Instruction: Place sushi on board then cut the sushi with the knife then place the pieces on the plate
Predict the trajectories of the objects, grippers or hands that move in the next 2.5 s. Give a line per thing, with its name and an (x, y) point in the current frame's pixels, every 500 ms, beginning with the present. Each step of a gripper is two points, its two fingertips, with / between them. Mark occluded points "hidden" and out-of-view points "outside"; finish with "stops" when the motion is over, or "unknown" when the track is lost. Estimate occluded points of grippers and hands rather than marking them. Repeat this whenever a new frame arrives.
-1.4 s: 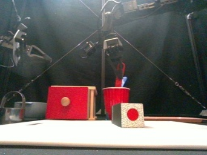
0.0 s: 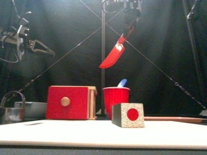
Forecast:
red plastic knife: (116, 51) (116, 46) (118, 48) (115, 56) stops
left gripper: (54, 55)/(53, 56) (57, 48)/(56, 49) (60, 44)/(58, 46) (67, 45)/(64, 47) (81, 48)/(74, 53) (94, 52)/(84, 58)
right gripper: (125, 38)/(123, 36) (132, 37)/(130, 35) (136, 44)/(135, 42) (135, 51)/(135, 49) stops

